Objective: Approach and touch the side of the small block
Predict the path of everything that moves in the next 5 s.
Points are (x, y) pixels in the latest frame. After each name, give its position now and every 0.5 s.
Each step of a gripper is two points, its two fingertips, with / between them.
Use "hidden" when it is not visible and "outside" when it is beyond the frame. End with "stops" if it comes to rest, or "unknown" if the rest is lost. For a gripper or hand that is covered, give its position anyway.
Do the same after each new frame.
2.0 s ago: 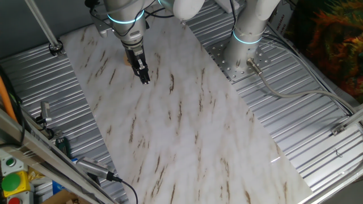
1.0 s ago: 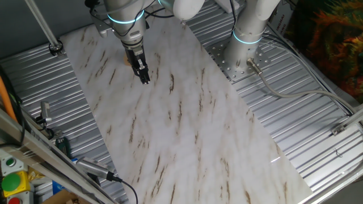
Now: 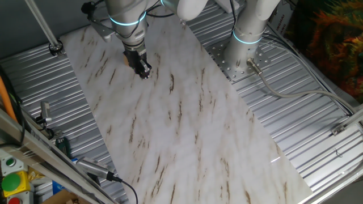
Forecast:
gripper: (145, 80)/(136, 69) (142, 77)/(139, 74) (140, 75)/(140, 75) (140, 76)/(140, 76) (139, 76)/(139, 76) (133, 78)/(133, 78) (127, 81)/(127, 81) (124, 84)/(124, 84) stops

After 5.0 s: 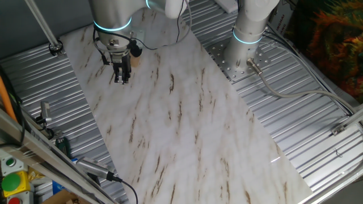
gripper: (126, 84)/(126, 84) (126, 85)/(126, 85) (128, 87)/(128, 87) (128, 85)/(128, 85) (128, 85)/(128, 85) (127, 85)/(127, 85) (128, 85)/(128, 85) (130, 75)/(130, 75) (133, 72)/(133, 72) (130, 73)/(130, 73) (127, 73)/(127, 73)

